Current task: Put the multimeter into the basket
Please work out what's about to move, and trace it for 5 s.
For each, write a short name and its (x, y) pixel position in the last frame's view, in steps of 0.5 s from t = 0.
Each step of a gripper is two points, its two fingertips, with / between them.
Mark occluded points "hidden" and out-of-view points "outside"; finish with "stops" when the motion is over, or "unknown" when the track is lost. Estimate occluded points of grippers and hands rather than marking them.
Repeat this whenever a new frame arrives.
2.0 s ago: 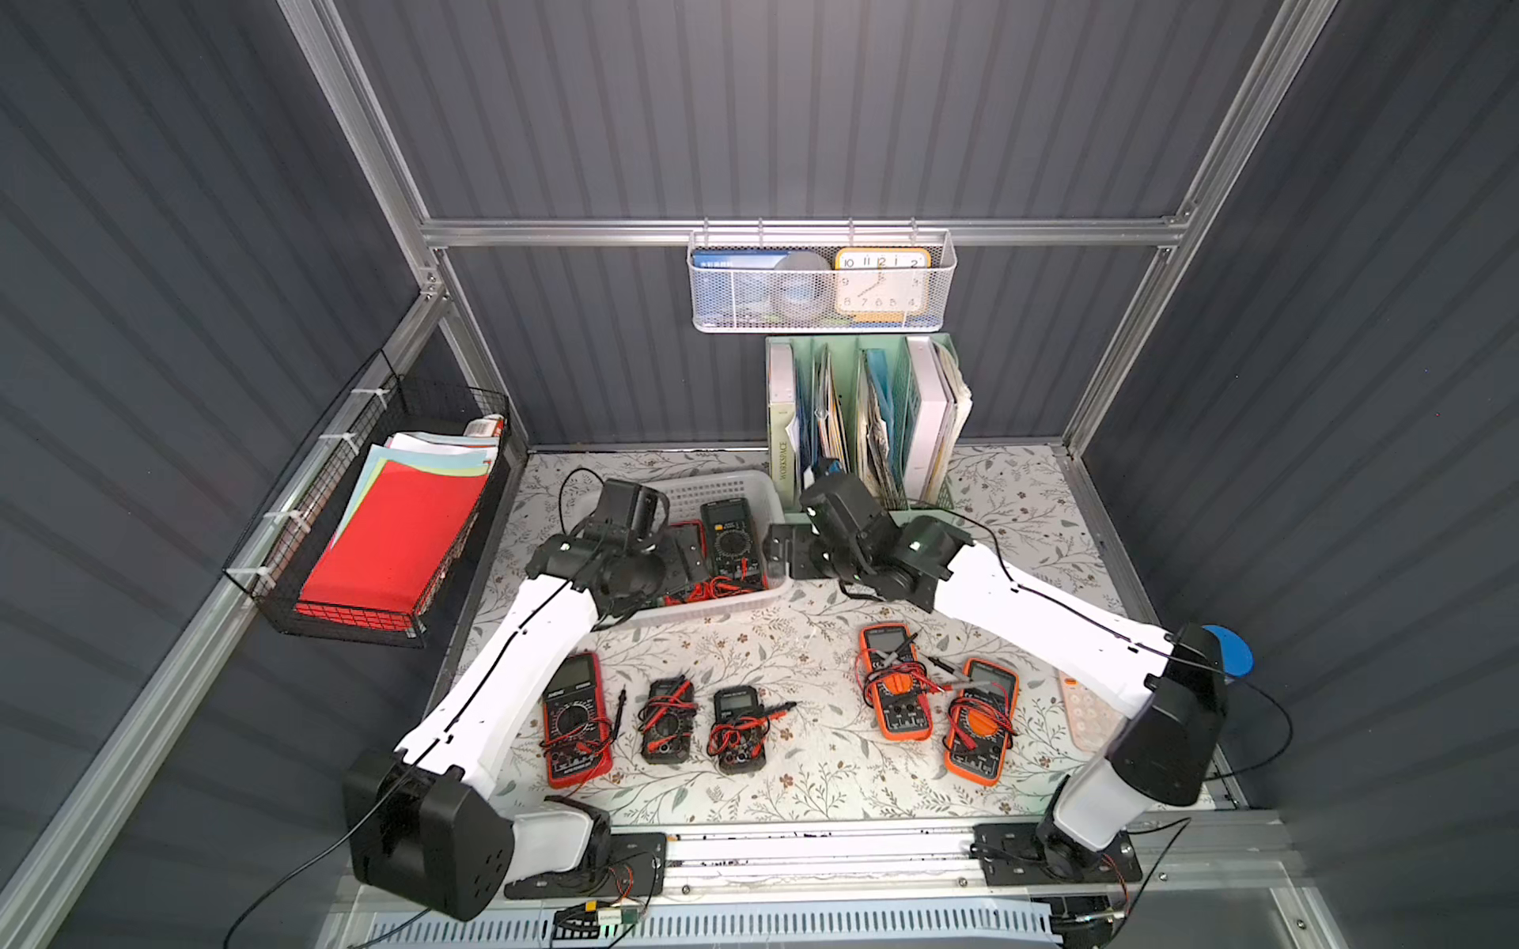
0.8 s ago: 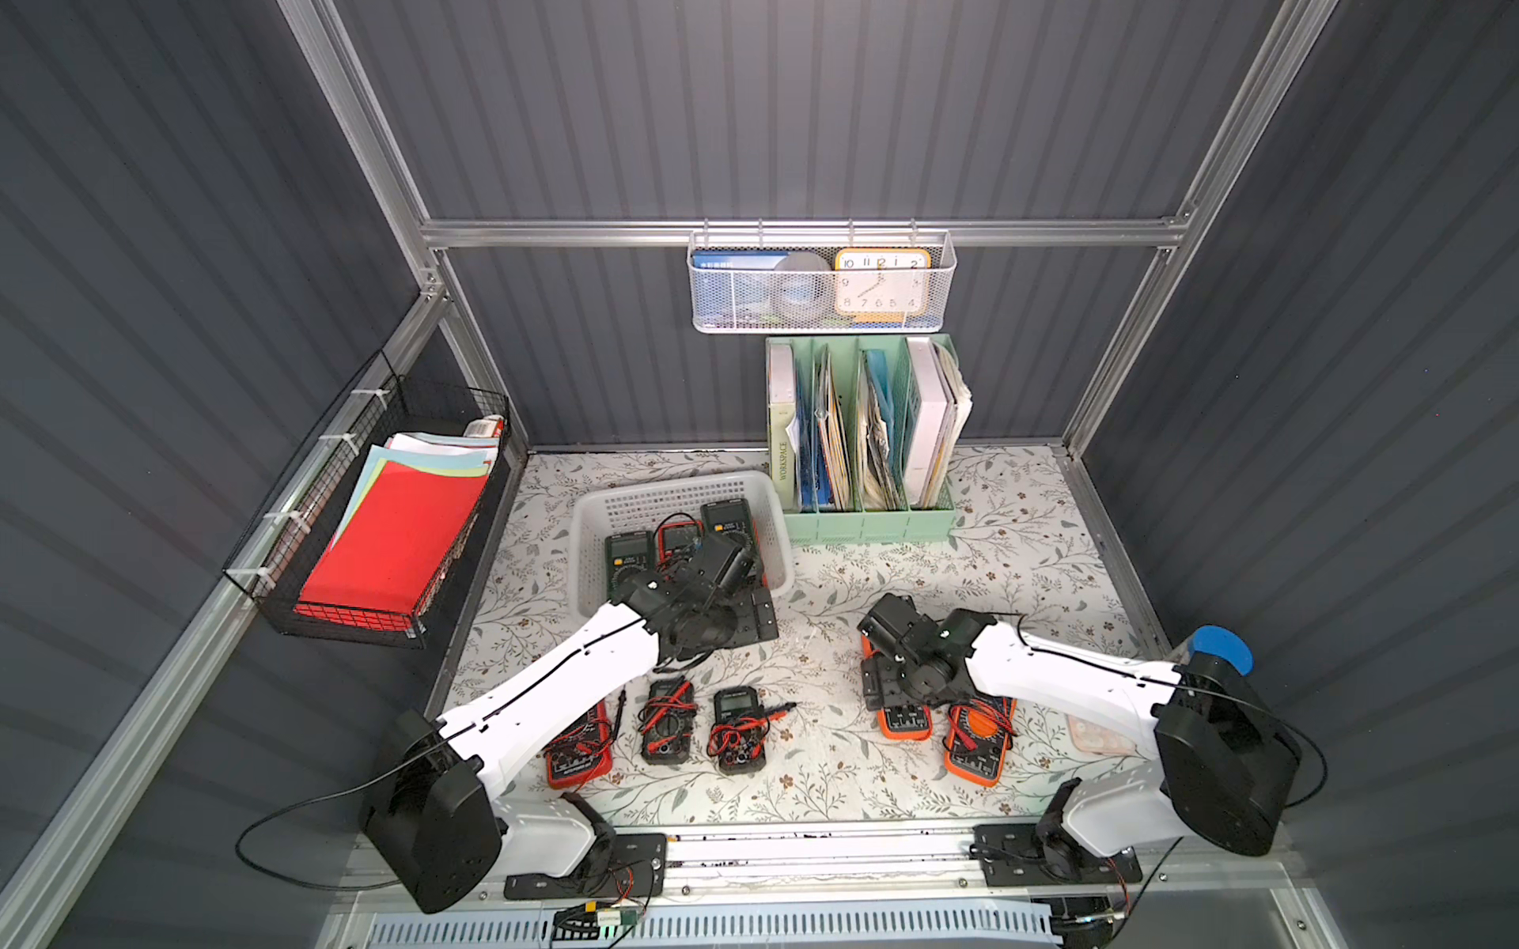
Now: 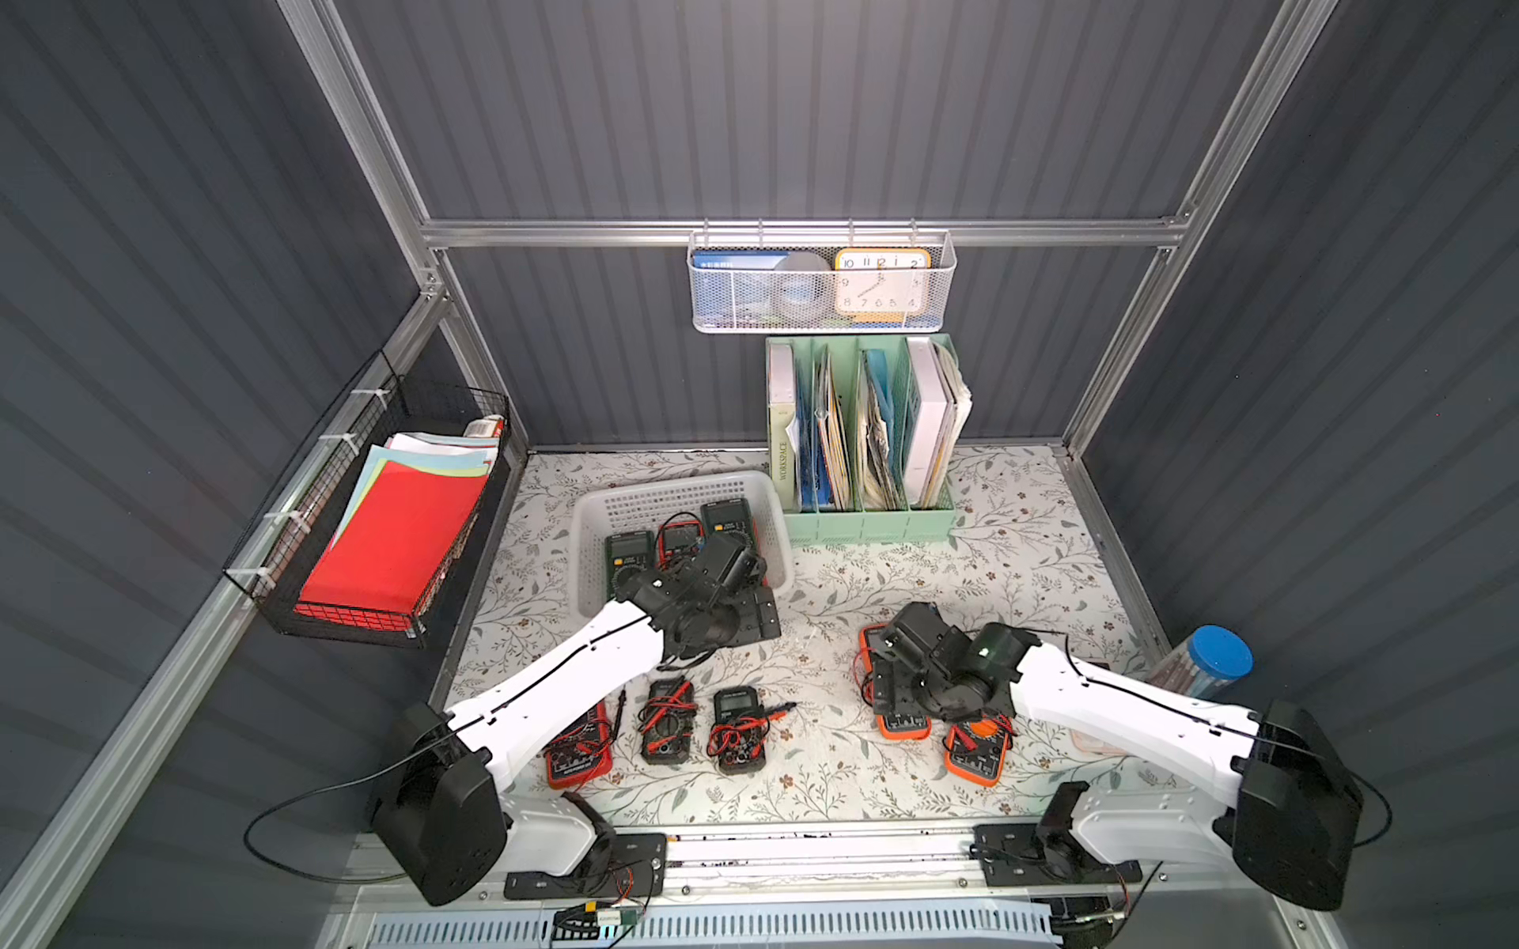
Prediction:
orange multimeter: (895, 679) (895, 679) (893, 679) (841, 641) (755, 577) (694, 542) (689, 545) stops
robot's left gripper: (713, 633)/(772, 619) (713, 633)/(772, 619) (713, 632)/(772, 617) (664, 590)/(721, 565) (599, 548)/(647, 511) (577, 546)/(622, 504) (567, 544)/(612, 502) (567, 545)/(612, 502) (561, 539)/(611, 499) (541, 633)/(603, 595) (543, 697)/(608, 668)
robot's right gripper: (876, 695)/(937, 697) (868, 710)/(927, 710) (868, 707)/(919, 706) (836, 687)/(886, 683) (727, 610)/(776, 602) (655, 561)/(704, 552) (665, 567)/(711, 562) (659, 564)/(711, 560) (651, 536)/(707, 532) (709, 556)/(766, 546) (776, 622)/(830, 607)

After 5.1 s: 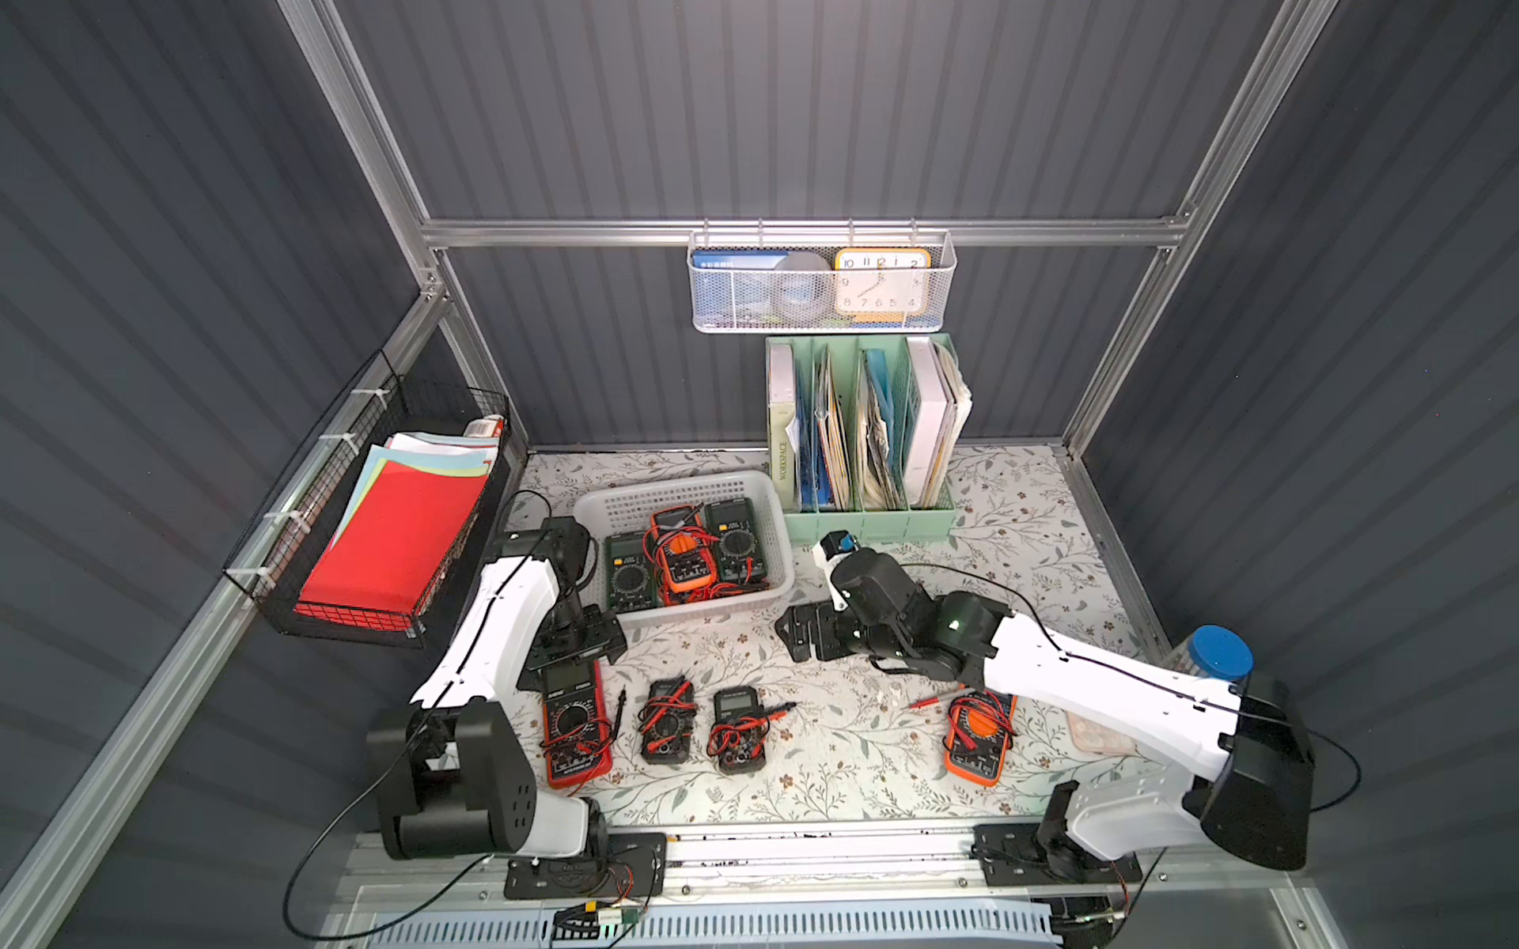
orange multimeter: (980, 721) (980, 721) (980, 721) (980, 721) (980, 721) (980, 721) (935, 673) (879, 612) (785, 545) (745, 531) (715, 525)
robot's left gripper: (544, 688)/(609, 662) (544, 678)/(608, 664) (544, 676)/(605, 655) (584, 642)/(645, 622) (622, 634)/(681, 613) (666, 633)/(724, 618) (672, 628)/(730, 613) (615, 558)/(674, 536) (561, 557)/(613, 529) stops
robot's right gripper: (777, 627)/(831, 612) (777, 621)/(830, 610) (788, 604)/(841, 598) (880, 611)/(936, 627) (943, 680)/(1003, 711) (950, 709)/(1010, 743) (946, 718)/(1000, 748) (883, 635)/(933, 655) (748, 552)/(798, 554) (720, 543)/(769, 541) (693, 539)/(742, 532)

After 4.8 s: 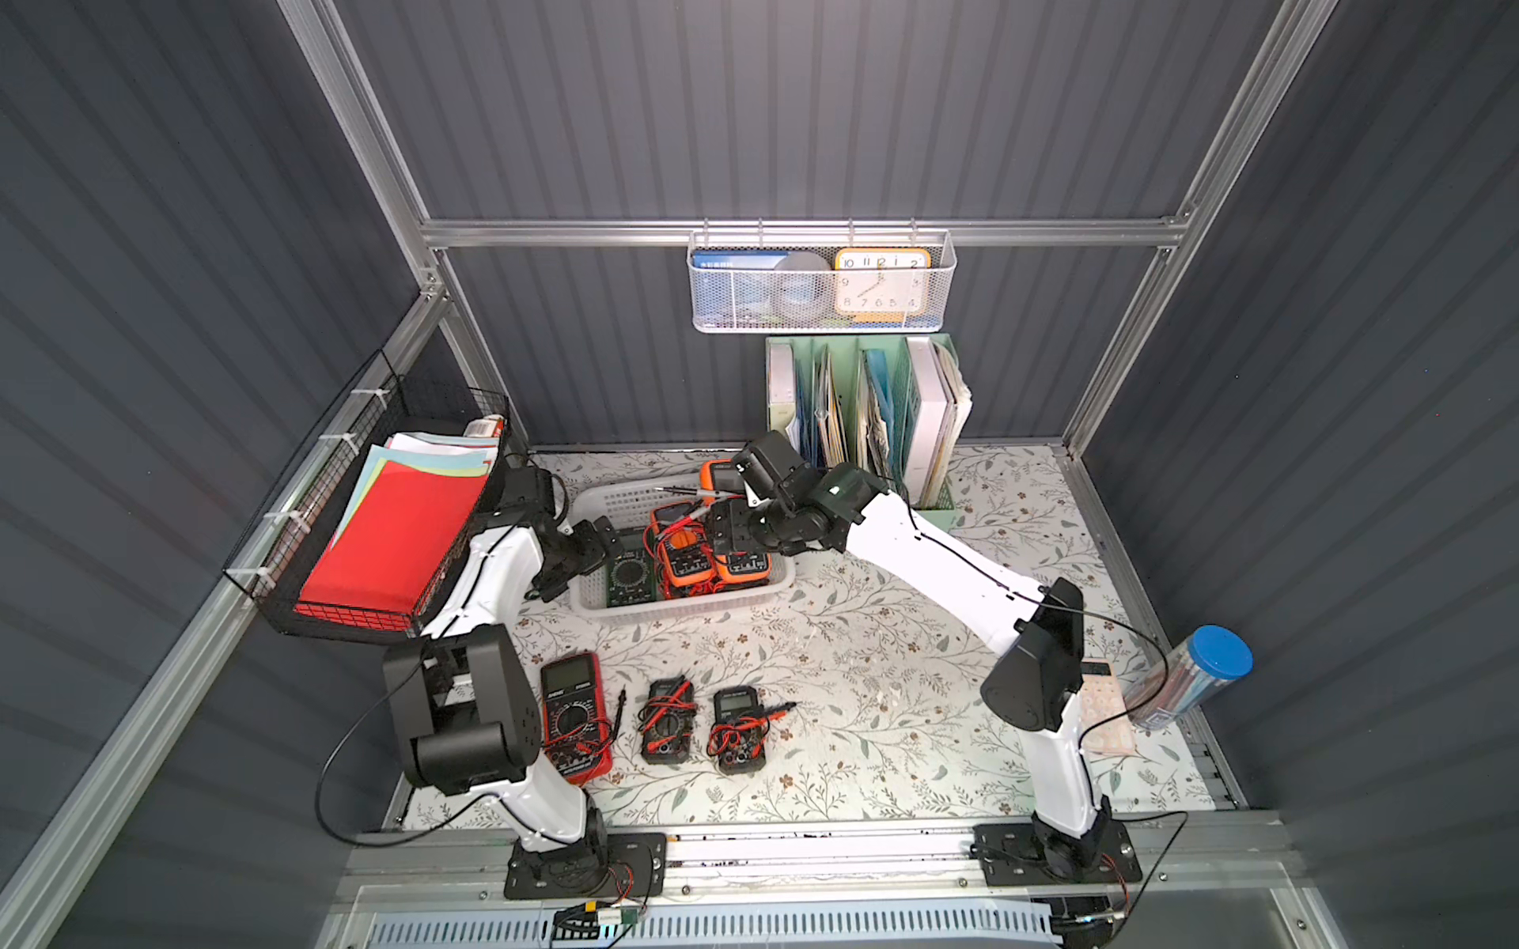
orange multimeter: (733, 524) (679, 527) (626, 543) stops
robot's left gripper: (576, 580)/(623, 549) (554, 509)/(606, 478) (548, 502)/(599, 466) (551, 507)/(601, 471) (553, 514)/(603, 477) (550, 513)/(602, 476) (567, 565)/(624, 531) (602, 657)/(660, 627) (618, 677)/(675, 650) stops
robot's right gripper: (708, 538)/(757, 534) (657, 544)/(704, 533) (607, 567)/(650, 553) (599, 561)/(642, 549) (593, 552)/(643, 542) (588, 538)/(640, 527) (682, 576)/(739, 564) (740, 692)/(798, 674) (716, 726)/(774, 705) stops

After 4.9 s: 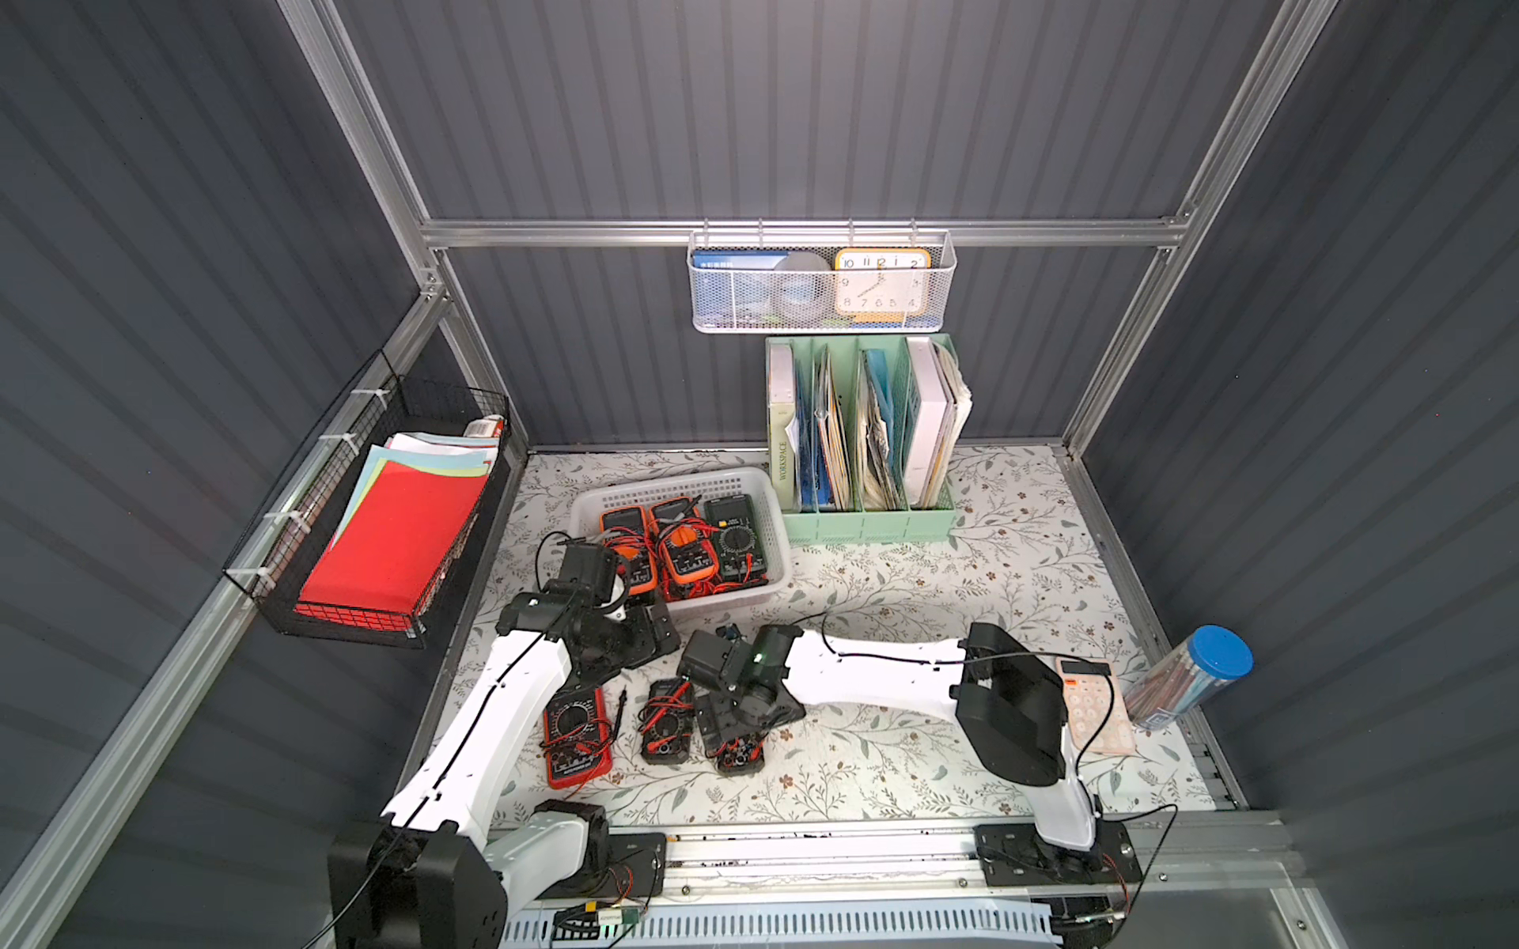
small black multimeter: (738, 728) (736, 728) (736, 728) (736, 728) (736, 726) (744, 713) (759, 626) (748, 541) stops
robot's left gripper: (621, 667)/(677, 640) (622, 665)/(677, 638) (623, 665)/(678, 638) (627, 659)/(681, 633) (627, 658)/(681, 631) (627, 652)/(681, 625) (627, 594)/(680, 566) (626, 596)/(680, 568) (625, 597)/(679, 569) (624, 598)/(678, 569) (594, 631)/(644, 593)
robot's right gripper: (712, 734)/(770, 712) (708, 723)/(767, 702) (710, 744)/(772, 725) (711, 755)/(772, 740) (719, 754)/(761, 742) (728, 741)/(771, 727) (740, 649)/(782, 641) (727, 557)/(767, 554) (717, 556)/(763, 554) (715, 548)/(768, 546) (693, 593)/(753, 585)

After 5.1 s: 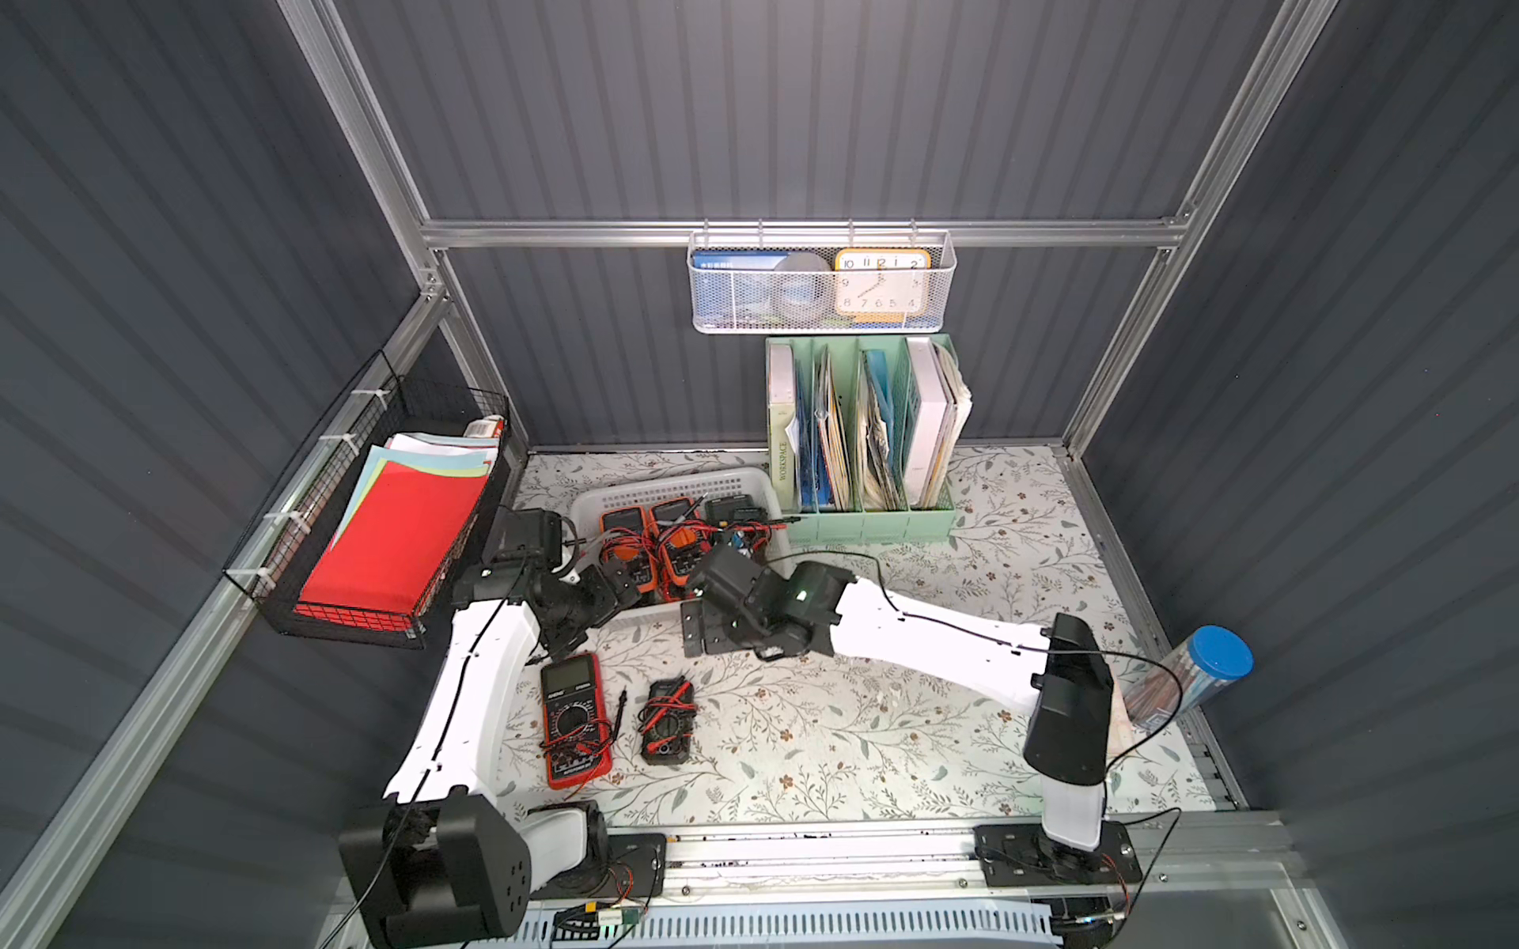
small black multimeter: (667, 719) (667, 719) (667, 719) (670, 714) (685, 638) (659, 561) (628, 565) stops
robot's left gripper: (588, 633)/(637, 593) (567, 634)/(613, 590) (569, 635)/(613, 590) (573, 635)/(616, 590) (573, 602)/(615, 558) (562, 572)/(602, 525) (558, 571)/(599, 524) (556, 570)/(597, 524) (547, 592)/(593, 545) (530, 569)/(577, 521) (533, 555)/(580, 506)
robot's right gripper: (686, 627)/(747, 616) (638, 707)/(701, 694) (640, 726)/(700, 713) (654, 729)/(698, 718) (658, 638)/(704, 629) (630, 557)/(671, 549) (605, 574)/(643, 565) (594, 566)/(644, 555) (606, 540)/(661, 529) (595, 693)/(651, 666) (552, 727)/(605, 690)

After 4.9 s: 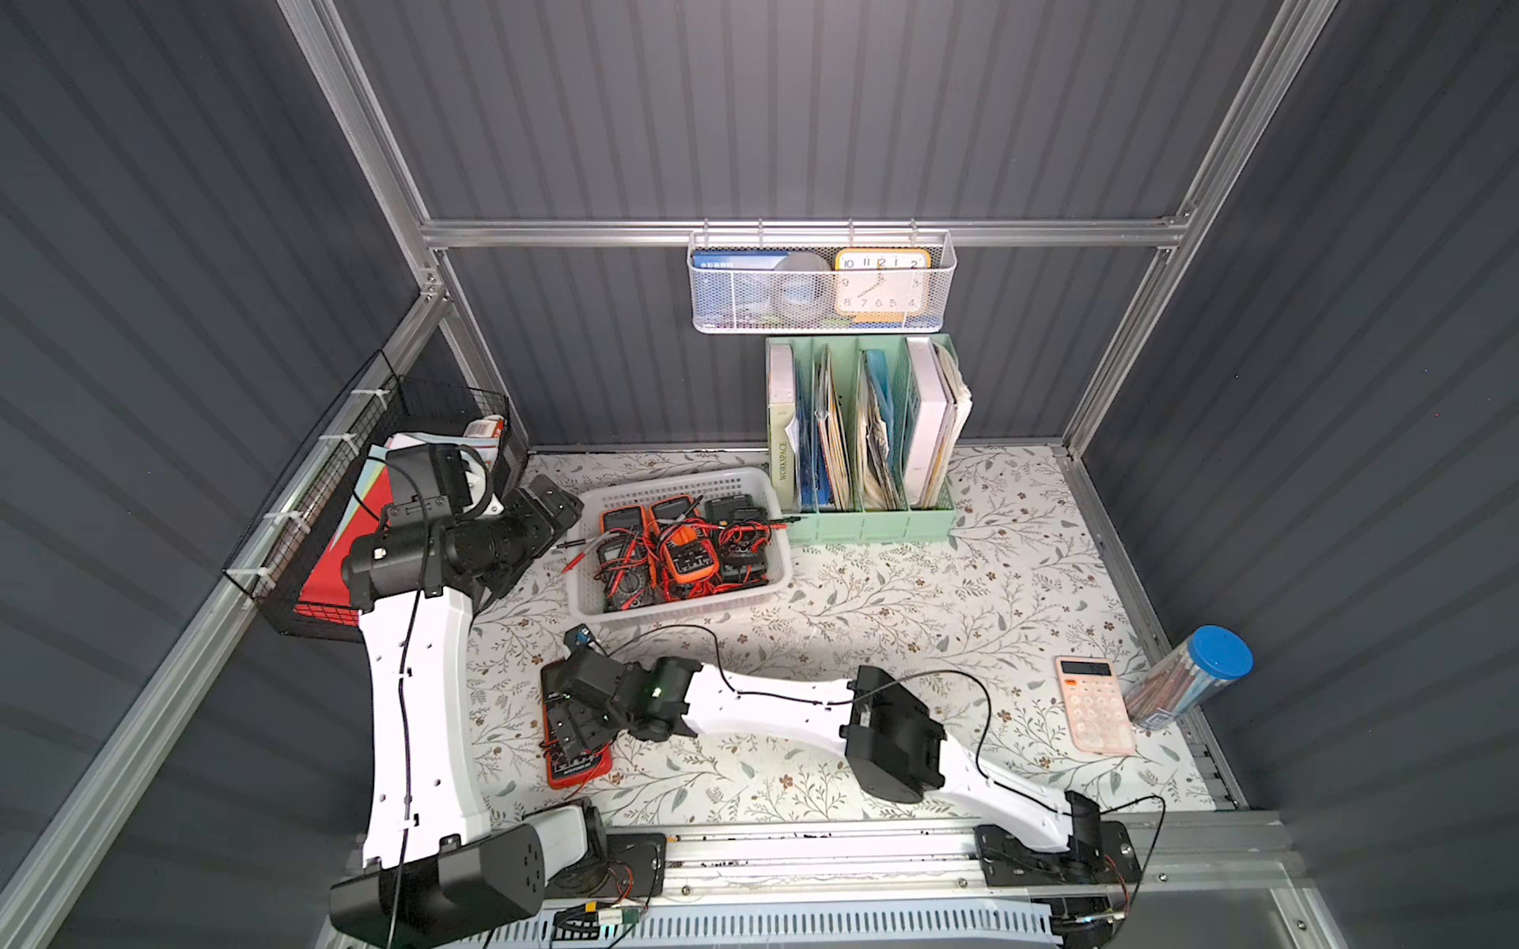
large red multimeter: (574, 719) (579, 719) (655, 700) (681, 702) (679, 705) (676, 705) (676, 705) (693, 713) (708, 691) (710, 617) (692, 543)
robot's left gripper: (532, 553)/(578, 505) (536, 556)/(581, 507) (541, 560)/(584, 510) (556, 580)/(599, 532) (563, 597)/(605, 549) stops
robot's right gripper: (557, 729)/(611, 692) (565, 721)/(615, 691) (652, 699)/(699, 679) (652, 685)/(706, 658) (648, 707)/(702, 677) (645, 710)/(698, 679) (645, 711)/(696, 682) (660, 716)/(710, 687) (680, 694)/(732, 667) (680, 641)/(735, 620) (659, 529)/(713, 518)

